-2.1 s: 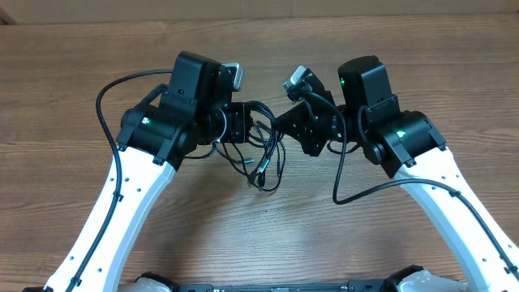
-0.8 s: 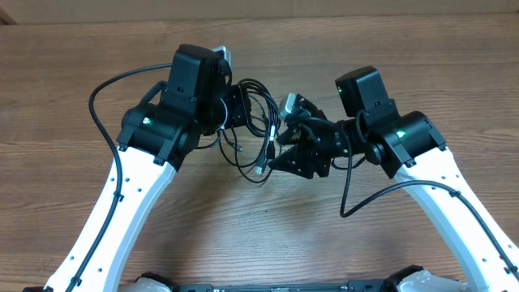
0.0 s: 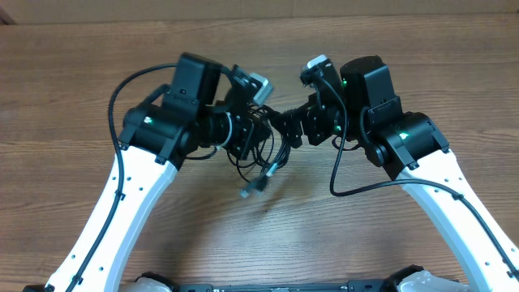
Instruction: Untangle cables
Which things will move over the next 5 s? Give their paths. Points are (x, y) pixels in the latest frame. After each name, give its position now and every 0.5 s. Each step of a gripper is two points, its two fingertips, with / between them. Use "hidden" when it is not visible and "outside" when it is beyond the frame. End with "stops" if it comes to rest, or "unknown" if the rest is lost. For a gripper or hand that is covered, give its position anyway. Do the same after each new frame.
black cable with USB plug: (264, 149) (272, 150) (272, 152) (266, 146) (276, 141) (281, 143) (276, 140) (272, 128) (287, 135) (275, 133) (273, 136)
black cable with slim plug: (256, 149) (263, 156) (262, 157) (257, 154) (263, 152) (268, 154) (263, 152) (259, 148) (269, 152) (264, 155) (263, 158)
black cable with silver plug: (250, 140) (252, 138) (252, 140) (250, 140) (254, 140) (259, 138) (257, 140) (251, 135) (263, 138) (255, 139) (251, 141)
robot's left gripper: (272, 135)/(272, 135) (281, 152)/(281, 152) (277, 157)/(277, 157) (271, 140)/(271, 140) (287, 138)/(287, 138) (289, 151)/(289, 151) (282, 141)/(282, 141) (282, 124)/(282, 124) (318, 142)/(318, 142) (312, 139)/(312, 140) (277, 90)/(278, 90)
robot's right gripper: (276, 119)/(311, 100) (287, 108)/(326, 97) (319, 101)/(363, 99) (291, 125)/(324, 108) (283, 111)/(314, 92) (323, 90)/(364, 94) (324, 116)/(360, 114) (302, 122)/(327, 107) (302, 103)/(332, 92) (358, 107)/(398, 117) (369, 108)/(409, 121)

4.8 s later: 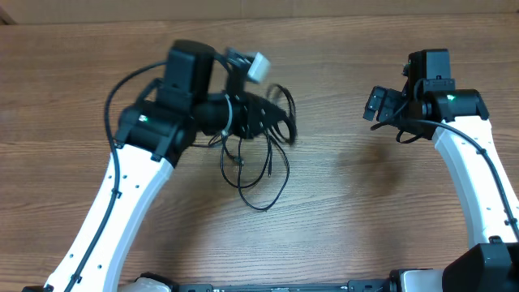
black cable with USB plug: (268, 132) (281, 141) (295, 149) stops
black cable with slim plug: (261, 157) (265, 161) (269, 166) (269, 166) (269, 166) (269, 166) (269, 166) (269, 166) (269, 166) (267, 164) (268, 160)
robot's left gripper: (285, 113)/(285, 113) (273, 83)/(275, 79) (244, 97)/(243, 67) (165, 155)/(193, 117) (140, 154)/(177, 124) stops
robot's right gripper: (369, 108)/(409, 121) (369, 108)/(409, 121) (369, 108)/(409, 121) (340, 114)/(374, 117) (312, 125)/(344, 123) (275, 152)/(300, 131) (270, 159)/(281, 131) (270, 157)/(278, 130) (269, 155)/(276, 132) (273, 146)/(273, 146) (282, 132)/(282, 132)

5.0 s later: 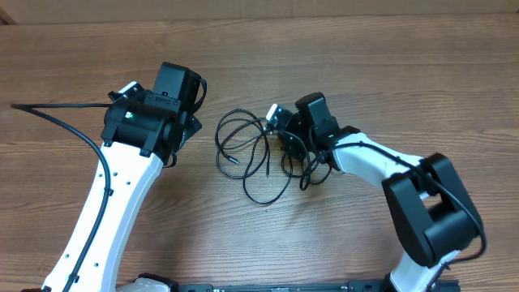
black cable with USB plug: (292, 149) (287, 145) (287, 145) (287, 145) (286, 138) (313, 95) (342, 93) (333, 89) (360, 65) (410, 66) (440, 102)
black cable with slim plug: (268, 160) (268, 158) (268, 158) (269, 157) (269, 155) (280, 144) (290, 145) (292, 155) stops
black cable with silver plug: (255, 144) (254, 142) (254, 142) (254, 141) (255, 139) (270, 126) (281, 118) stops
robot's right gripper: (282, 132)/(282, 132) (282, 107)/(282, 107) (275, 137)/(289, 111) (269, 142)/(278, 117) (292, 101)/(292, 101) (341, 13)/(341, 13) (381, 0)/(381, 0) (351, 50)/(351, 50) outside outside outside

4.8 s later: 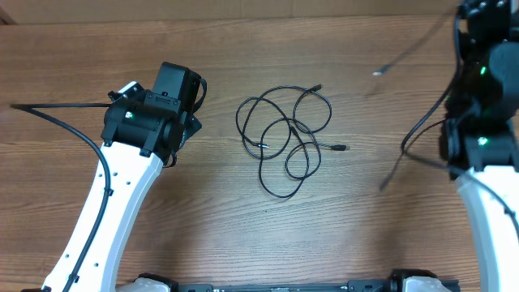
black cable with USB plug: (430, 85) (456, 126) (483, 168) (489, 182) (494, 194) (496, 199) stops
robot's right gripper: outside outside outside outside outside (489, 96)/(502, 131) (356, 102)/(381, 122) (288, 136)/(317, 137) (271, 175)/(299, 164) (263, 184)/(290, 172) (255, 184)/(281, 167)

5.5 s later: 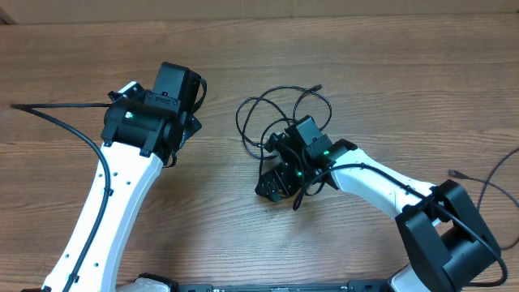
black cable with slim plug: (294, 157) (294, 157) (295, 154) (311, 82) hidden hidden (491, 100) (471, 111) (466, 114) stops
robot's right gripper: (259, 191)/(284, 174) (250, 210)/(271, 187) (271, 198)/(271, 198) (299, 78)/(299, 78) outside outside outside outside (447, 65)/(477, 87) (319, 108)/(348, 109) (274, 141)/(301, 129)

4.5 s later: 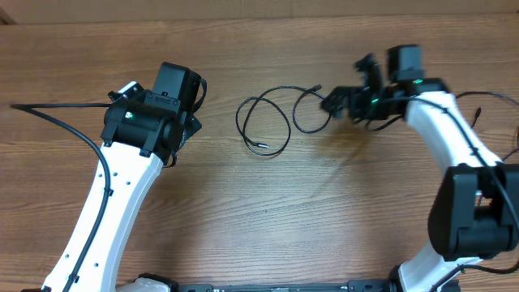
black cable with silver plug: (281, 119) (281, 119) (281, 119) (281, 119) (281, 119) (281, 119) (281, 119) (281, 119) (329, 103) (388, 83) (421, 70)
robot's right gripper: (319, 108)/(348, 109) (274, 141)/(301, 129) (249, 162)/(272, 141) (249, 164)/(272, 143) (249, 166)/(271, 144) (253, 174)/(275, 152) (254, 173)/(273, 150) (251, 167)/(264, 139) (278, 131)/(278, 131) (386, 31)/(386, 31) (479, 20)/(481, 20)

